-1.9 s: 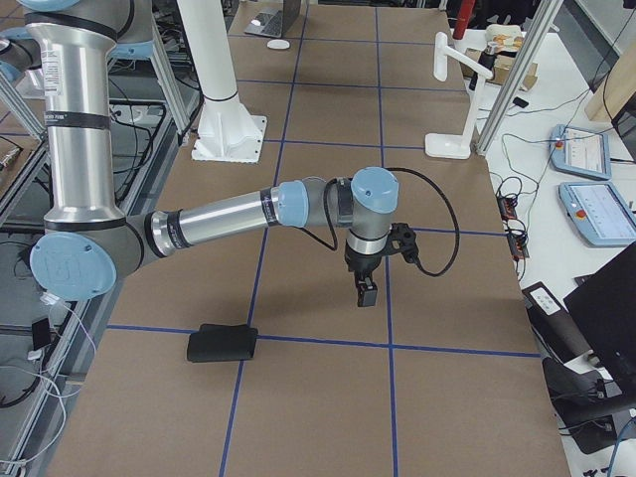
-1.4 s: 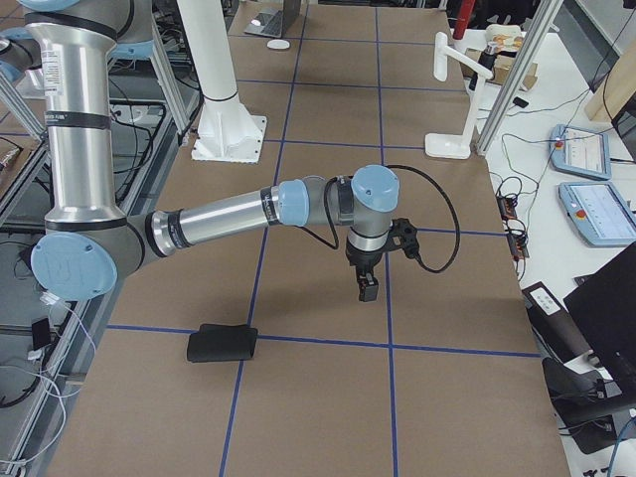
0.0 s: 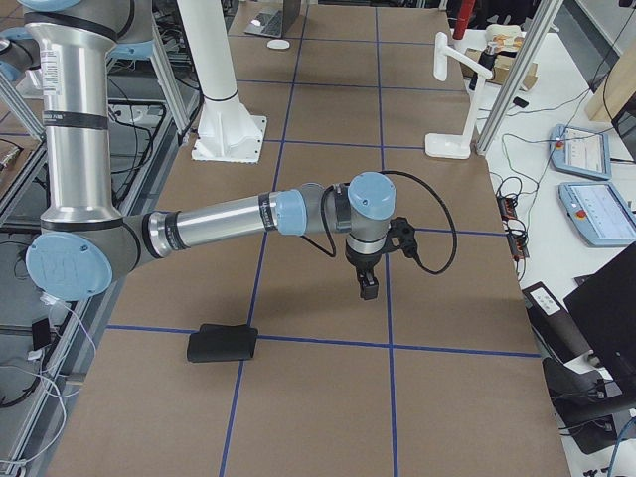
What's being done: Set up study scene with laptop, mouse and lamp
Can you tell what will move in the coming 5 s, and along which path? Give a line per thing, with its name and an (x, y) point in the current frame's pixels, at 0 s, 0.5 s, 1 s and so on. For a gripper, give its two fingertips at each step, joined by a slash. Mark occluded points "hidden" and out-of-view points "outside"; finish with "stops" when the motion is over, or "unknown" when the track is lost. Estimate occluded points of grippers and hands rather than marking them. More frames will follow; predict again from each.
grey laptop: (277, 19) (277, 19) (277, 19) (277, 19) (278, 18) (291, 14) (305, 10) (321, 8) (348, 20) (356, 48) (348, 91)
robot's left gripper: outside outside outside outside outside outside outside outside outside (372, 14)/(373, 14) (364, 56)/(365, 56)
robot's right gripper: (355, 262)/(365, 294) (354, 261)/(365, 293) (353, 258)/(365, 288) (353, 256)/(366, 286) (351, 256)/(364, 286) (350, 255)/(363, 285) (350, 256)/(362, 286) (349, 255)/(361, 285) (349, 252)/(360, 282) (355, 255)/(366, 286) (358, 260)/(368, 290)

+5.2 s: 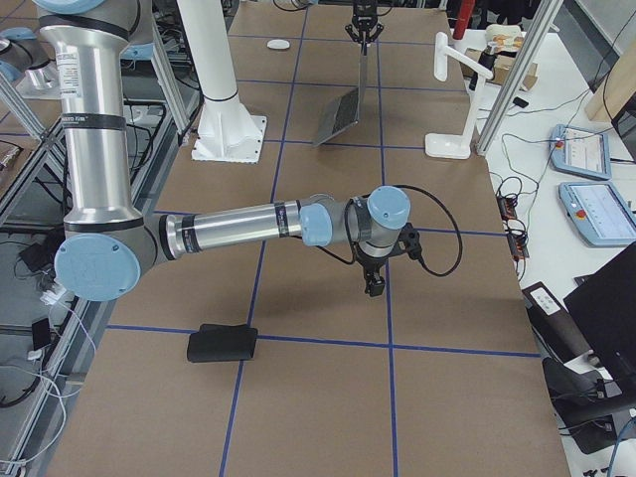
grey laptop: (345, 107) (358, 117) (371, 126) (383, 135) (387, 136) stops
robot's left gripper: (368, 70)/(369, 70) (384, 96)/(385, 96) (397, 102)/(399, 102) (404, 100)/(405, 100) (407, 100)/(408, 100) (404, 99)/(414, 98) (396, 94)/(414, 91) (367, 71)/(384, 71) (351, 51)/(363, 57) (347, 30)/(352, 38) (346, 23)/(350, 30)
robot's right gripper: (358, 261)/(368, 292) (358, 263)/(368, 294) (359, 268)/(370, 299) (360, 270)/(370, 301) (359, 271)/(370, 301) (359, 271)/(370, 301) (360, 271)/(370, 302) (364, 267)/(375, 298) (366, 262)/(378, 291) (364, 260)/(375, 289) (332, 273)/(345, 303)

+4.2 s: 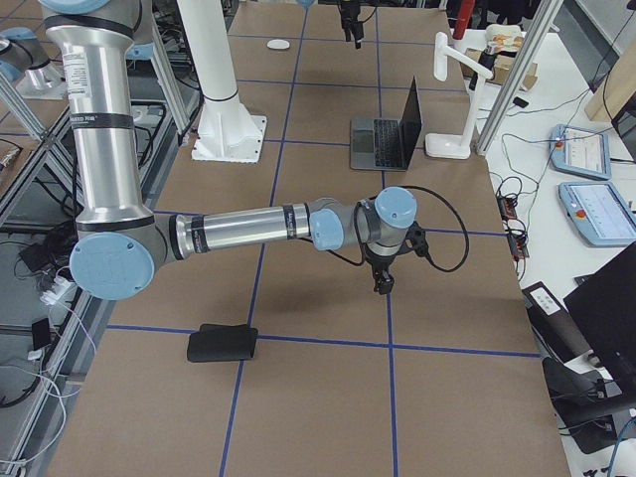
robot's left gripper: (349, 42)/(357, 49) (346, 25)/(350, 32) (346, 23)/(350, 30) (347, 22)/(350, 29) (348, 22)/(351, 29) (350, 21)/(353, 28) (351, 18)/(355, 24) (351, 16)/(354, 22) (350, 14)/(353, 20) stops
robot's right gripper: (366, 259)/(377, 289) (354, 267)/(366, 296) (316, 275)/(329, 304) (309, 294)/(327, 321) (300, 301)/(322, 325) (282, 298)/(304, 323) (261, 301)/(279, 326) (250, 308)/(267, 332) (241, 320)/(256, 341) (240, 320)/(254, 341) (232, 323)/(245, 342)

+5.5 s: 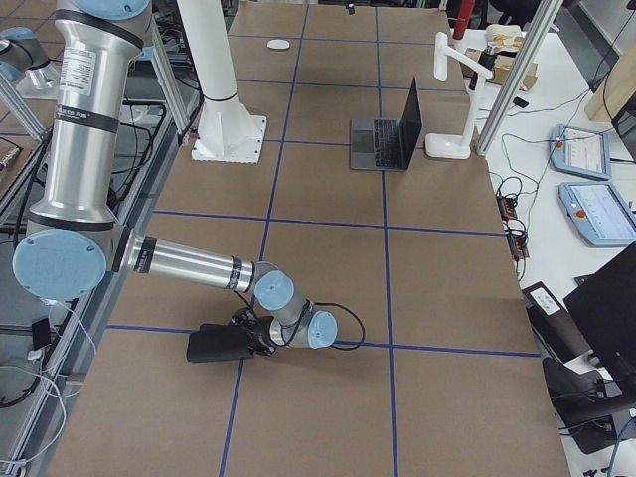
black mouse pad: (223, 343) (224, 336) (226, 329) (237, 314) (275, 278) (313, 242) (334, 220) (341, 210) (348, 201) (352, 195) (355, 190)
robot's right gripper: (231, 322)/(242, 339) (235, 327)/(237, 331) (239, 322)/(239, 322) (254, 290)/(254, 290) (298, 248)/(298, 248) (332, 221)/(332, 221) (345, 201)/(345, 201) (354, 188)/(354, 188) (362, 179)/(362, 179) (368, 171)/(368, 171) (374, 163)/(373, 169)

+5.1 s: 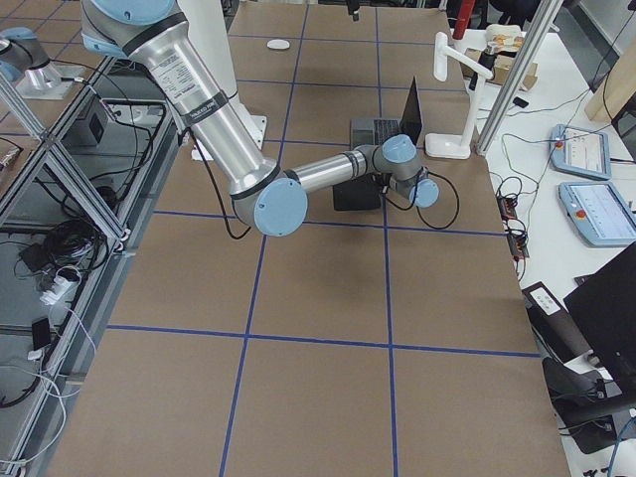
robot's left gripper: (351, 16)/(356, 22) (351, 17)/(356, 23) (352, 17)/(356, 23) (351, 17)/(356, 23) (347, 16)/(350, 23) (343, 14)/(342, 23) (331, 12)/(328, 22) (320, 16)/(317, 25) (311, 23)/(307, 31) (305, 28)/(303, 37) (296, 29)/(294, 38)
robot's right gripper: (375, 162)/(373, 169) (384, 149)/(380, 168) (398, 147)/(394, 167) (398, 177)/(393, 200) (384, 214)/(377, 239) (373, 239)/(371, 269) (376, 272)/(382, 305) (386, 277)/(398, 310) (391, 269)/(404, 302) stops

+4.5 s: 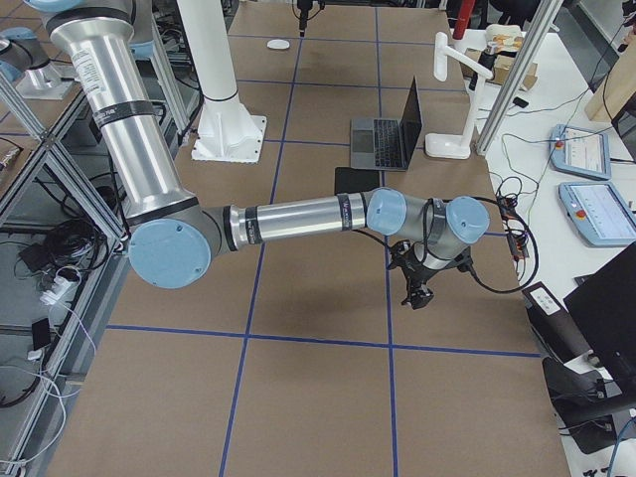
white computer mouse: (278, 44) (278, 44) (278, 44) (278, 44) (278, 44) (278, 44) (278, 44) (278, 44) (278, 45) (282, 50) (287, 57)
robot's left gripper: (305, 29)/(303, 37) (296, 29)/(294, 38) (289, 32)/(287, 41) (287, 36)/(285, 46) (283, 40)/(281, 50) (281, 41)/(278, 50) (281, 41)/(278, 50) (280, 43)/(278, 50) (280, 44)/(278, 50) (280, 48)/(278, 53) (285, 56)/(283, 60)

